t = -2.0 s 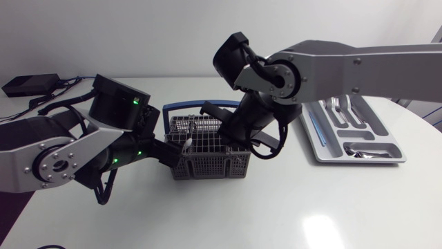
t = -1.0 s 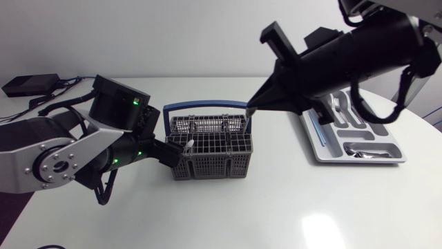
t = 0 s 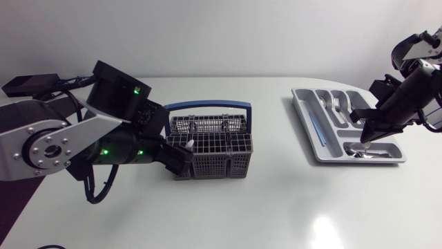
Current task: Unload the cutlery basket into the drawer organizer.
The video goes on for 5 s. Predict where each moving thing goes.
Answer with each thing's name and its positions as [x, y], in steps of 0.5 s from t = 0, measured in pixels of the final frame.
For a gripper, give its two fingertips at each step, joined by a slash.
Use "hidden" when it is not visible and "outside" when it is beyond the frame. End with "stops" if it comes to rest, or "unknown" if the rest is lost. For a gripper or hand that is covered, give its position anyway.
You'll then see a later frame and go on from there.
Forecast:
robot's left gripper: [165, 147]/[193, 163] [165, 147]/[193, 163] [165, 147]/[193, 163] [165, 147]/[193, 163] [165, 147]/[193, 163] [160, 148]/[188, 164] [155, 148]/[183, 163] stops
robot's right gripper: [361, 144]/[361, 144] [369, 146]/[369, 146] [346, 141]/[372, 141] [307, 123]/[333, 130] [252, 130]/[282, 136] [235, 136]/[268, 136] [221, 137]/[255, 134] [224, 138]/[251, 135] [225, 139]/[242, 138] [228, 142]/[237, 142] [230, 140]/[232, 140]

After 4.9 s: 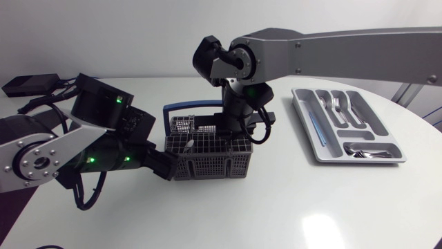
small metal spoon: hidden hidden [228, 135] [228, 125] [279, 114] [357, 128] [383, 142] [372, 151] [369, 153] stops
robot's left gripper: [154, 151]/[182, 166] [154, 151]/[182, 166] [155, 153]/[182, 168] [156, 155]/[183, 170] [157, 156]/[184, 171] [160, 156]/[187, 172] [160, 154]/[187, 170] [160, 154]/[187, 170] [162, 139]/[191, 153] [164, 137]/[193, 150] [170, 139]/[196, 149]
robot's right gripper: [229, 140]/[233, 140] [229, 141]/[230, 141] [228, 134]/[228, 134] [221, 120]/[221, 120] [283, 82]/[283, 82] [360, 116]/[360, 116] [377, 133]/[377, 133] [357, 147]/[371, 147] [325, 133]/[352, 137] [274, 135]/[302, 138] [251, 137]/[279, 140]

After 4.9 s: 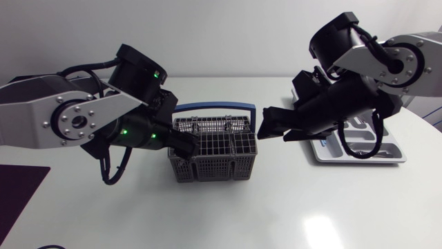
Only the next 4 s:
robot's left gripper: [168, 140]/[196, 151] [174, 142]/[189, 148] [178, 148]/[187, 151] [171, 144]/[185, 150] [167, 147]/[181, 153] [167, 149]/[182, 157] [165, 149]/[179, 158] [166, 149]/[179, 159] [167, 154]/[180, 164]
robot's right gripper: [257, 139]/[285, 142] [249, 132]/[256, 133] [244, 148]/[244, 148] [236, 145]/[240, 145] [211, 146]/[219, 146] [198, 149]/[208, 150] [192, 148]/[202, 149] [189, 144]/[199, 147] [187, 141]/[197, 144]

